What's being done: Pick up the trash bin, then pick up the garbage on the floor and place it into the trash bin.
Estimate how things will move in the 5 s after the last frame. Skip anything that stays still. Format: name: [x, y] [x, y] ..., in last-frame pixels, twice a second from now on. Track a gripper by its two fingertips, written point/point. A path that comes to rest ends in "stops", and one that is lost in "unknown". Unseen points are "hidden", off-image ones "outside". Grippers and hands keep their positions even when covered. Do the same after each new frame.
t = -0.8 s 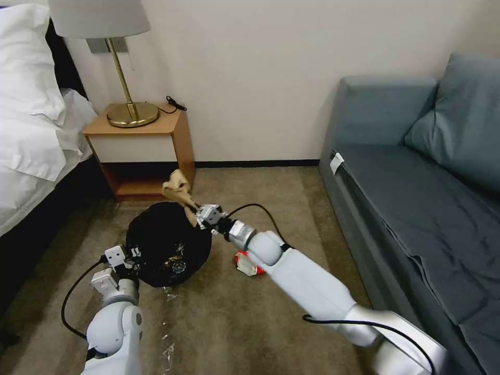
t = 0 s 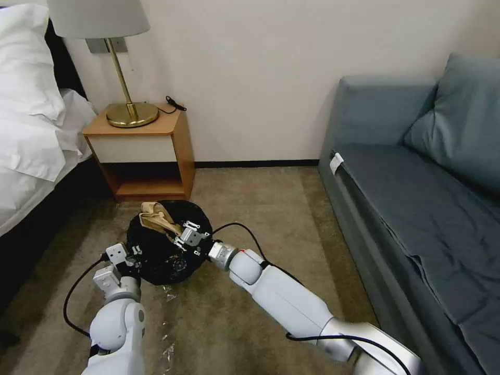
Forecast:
trash bin with black liner: [170, 243] [169, 243] [168, 244] [167, 244] [165, 245] [162, 248] [157, 252] [155, 253] [155, 253] [157, 252] [160, 250]
crumpled brown paper: [159, 220] [165, 231] [170, 242] [171, 247] [169, 247] [166, 250] [162, 254] [159, 255] [160, 254] [162, 253] [164, 252]
crushed red and white paper cup: [251, 263] [251, 263] [251, 263] [251, 263] [251, 263] [250, 263] [249, 263] [249, 263] [248, 260] [250, 251] [242, 230]
robot's left gripper: [133, 241]/[135, 241] [130, 241]/[131, 241] [131, 242]/[132, 241] [127, 242]/[129, 242] [127, 243]/[128, 243] [125, 246]/[126, 246] [119, 250]/[120, 250] [116, 253]/[117, 252] [116, 253]/[117, 253] [117, 251]/[118, 251] [125, 249]/[127, 248]
robot's right gripper: [173, 222]/[167, 231] [183, 216]/[169, 239] [219, 192]/[199, 213] [247, 210]/[232, 231] [254, 248]/[257, 273] [257, 254]/[263, 279] [255, 260]/[259, 284] [251, 261]/[251, 279] [249, 268]/[249, 272] [249, 267]/[249, 267] [252, 234]/[252, 234]

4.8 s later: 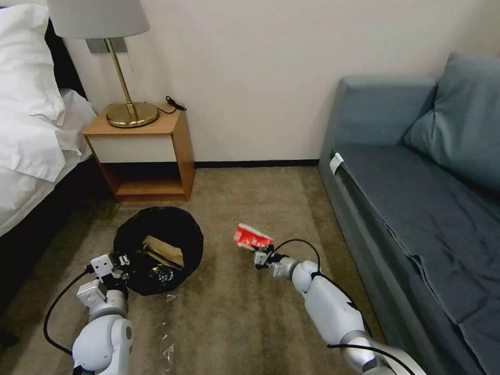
trash bin with black liner: [159, 251] [161, 249] [164, 248] [167, 246] [170, 246] [172, 246] [171, 245] [172, 240] [173, 238] [163, 236] [152, 235]
crumpled brown paper: [163, 252] [166, 251] [168, 249] [167, 247] hidden [173, 245] [174, 245] [178, 242] [179, 241] [171, 238] [162, 237]
crushed red and white paper cup: [252, 238] [225, 217] [198, 196] [174, 209] [167, 227] [172, 243] [171, 257] [171, 252] [171, 249] [164, 246] [155, 243]
robot's left gripper: [121, 250]/[122, 249] [126, 248]/[128, 248] [128, 246]/[129, 246] [129, 246]/[130, 246] [134, 244]/[136, 243] [136, 243]/[137, 243] [135, 242]/[136, 242] [137, 237]/[138, 237] [138, 237]/[139, 236] [123, 242]/[124, 241] [119, 248]/[120, 247]
robot's right gripper: [252, 247]/[252, 247] [242, 203]/[242, 203] [200, 193]/[200, 193] [166, 222]/[166, 222] [163, 247]/[162, 249] [171, 237]/[157, 255] [186, 211]/[161, 237] [284, 180]/[251, 186] [339, 207]/[306, 205] [335, 217]/[303, 217] [329, 217]/[297, 218]

